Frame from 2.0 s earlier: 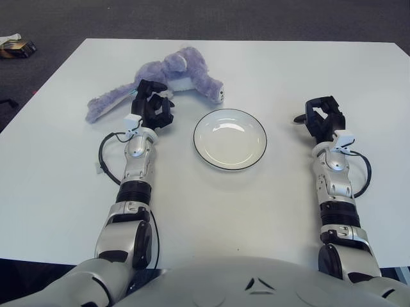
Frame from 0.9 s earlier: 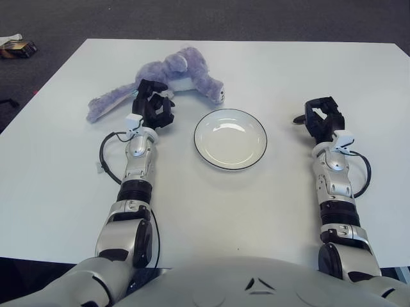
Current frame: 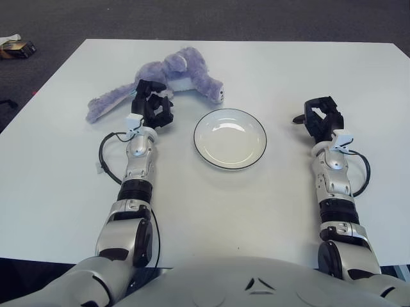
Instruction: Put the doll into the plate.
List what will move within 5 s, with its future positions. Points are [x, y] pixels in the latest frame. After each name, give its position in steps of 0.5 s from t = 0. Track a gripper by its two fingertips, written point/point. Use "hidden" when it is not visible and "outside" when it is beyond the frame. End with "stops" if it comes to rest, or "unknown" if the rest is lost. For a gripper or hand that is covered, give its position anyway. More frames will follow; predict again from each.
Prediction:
left gripper: [166, 97]/[167, 88] [166, 95]/[163, 80] [165, 93]/[160, 72] [165, 97]/[157, 70] [156, 100]/[144, 72] [150, 98]/[138, 67] [150, 98]/[139, 59] [152, 96]/[140, 53] [156, 94]/[144, 46] [162, 92]/[149, 39] [164, 92]/[153, 36]

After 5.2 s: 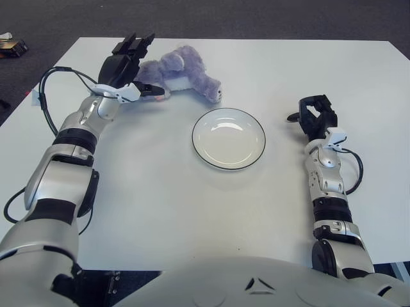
purple plush bunny doll: [166, 79] [166, 79] [166, 79] [166, 79] [166, 79] [166, 79] [166, 79] [167, 79] [170, 78] [173, 77] [175, 77]
left gripper: [165, 91]/[154, 35] [164, 93]/[154, 35] [162, 93]/[154, 35] [160, 96]/[156, 38] [159, 100]/[157, 45] [159, 104]/[155, 50] [161, 105]/[155, 54] [164, 105]/[155, 55] [170, 102]/[158, 52] [177, 98]/[162, 51] [182, 95]/[165, 53]

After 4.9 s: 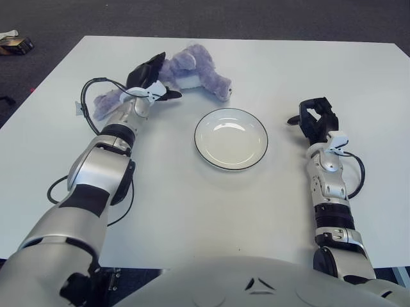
purple plush bunny doll: [175, 77] [177, 77] [177, 78] [176, 79] [175, 80] [176, 81] [177, 82] [181, 82] [185, 83] [189, 84] [194, 86]
left gripper: [182, 95]/[165, 52] [184, 95]/[168, 55] [184, 95]/[171, 61] [181, 96]/[170, 65] [179, 97]/[169, 67] [180, 95]/[170, 68] [181, 95]/[172, 69] [184, 89]/[176, 67] [187, 88]/[179, 68] [189, 85]/[182, 68] [192, 82]/[186, 69]
right gripper: [287, 122]/[302, 119] [287, 122]/[302, 119] [287, 122]/[302, 119] [288, 122]/[302, 119] [288, 122]/[302, 119] [288, 122]/[302, 119] [286, 122]/[300, 119] [283, 122]/[296, 118] [281, 120]/[294, 116] [280, 118]/[291, 114] [278, 116]/[287, 111]

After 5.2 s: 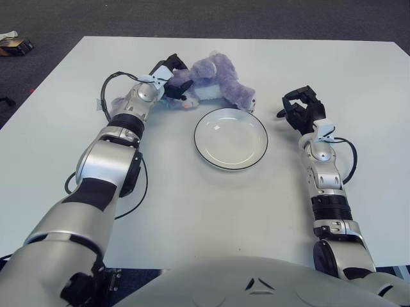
purple plush bunny doll: [196, 86] [201, 88] [207, 90] [212, 93] [215, 94] [219, 94] [221, 94] stops
left gripper: [193, 81]/[188, 69] [196, 82]/[192, 71] [199, 82]/[198, 74] [201, 81]/[202, 77] [208, 81]/[208, 78] [215, 81]/[213, 78] [218, 81]/[214, 77] [218, 80]/[214, 77] [216, 78]/[211, 77] stops
right gripper: [277, 116]/[286, 110] [276, 114]/[283, 108] [275, 106]/[280, 101] [270, 101]/[275, 94] [262, 109]/[268, 90] [257, 114]/[265, 86] [260, 114]/[266, 83] [267, 112]/[269, 81] [272, 111]/[274, 80] [270, 115]/[274, 86] [267, 122]/[277, 95]

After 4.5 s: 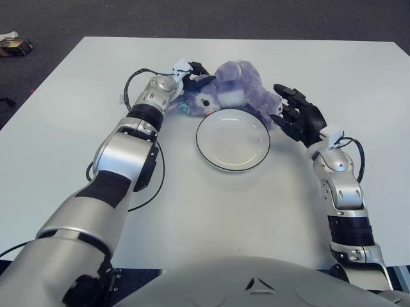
purple plush bunny doll: [222, 91] [222, 91] [223, 91] [226, 91] [228, 91] [229, 91] [229, 91] [230, 91] [230, 91] [231, 91] [234, 89]
left gripper: [216, 77]/[211, 77] [216, 76]/[211, 77] [216, 76]/[211, 77] [218, 77]/[213, 77] [219, 77]/[214, 77] [220, 78]/[215, 77] [221, 78]/[216, 77] [221, 79]/[216, 77] [222, 79]/[217, 77] [222, 78]/[218, 76] [222, 84]/[218, 75]
right gripper: [270, 115]/[274, 86] [267, 122]/[277, 95] [265, 117]/[276, 93] [264, 112]/[274, 91] [262, 107]/[273, 88] [261, 104]/[273, 88] [260, 101]/[274, 88] [262, 100]/[275, 89] [263, 101]/[276, 91] [265, 100]/[277, 93] [272, 91]/[270, 116]

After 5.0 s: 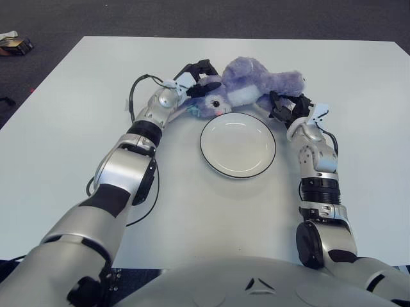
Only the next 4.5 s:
purple plush bunny doll: [234, 89] [236, 89] [237, 86] [237, 83] [236, 82] [235, 82] [235, 82] [234, 82] stops
left gripper: [222, 84]/[218, 75] [222, 104]/[222, 75] [220, 111]/[227, 74] [216, 115]/[231, 79] [211, 115]/[234, 80] [207, 113]/[235, 77] [207, 111]/[236, 76] [207, 113]/[236, 77] [211, 114]/[235, 76] [213, 116]/[232, 73]
right gripper: [272, 91]/[270, 116] [277, 89]/[271, 117] [281, 82]/[275, 113] [282, 76]/[276, 108] [282, 74]/[276, 107] [281, 73]/[276, 107] [281, 74]/[275, 107] [280, 75]/[274, 109] [280, 73]/[273, 107] [280, 67]/[272, 103]

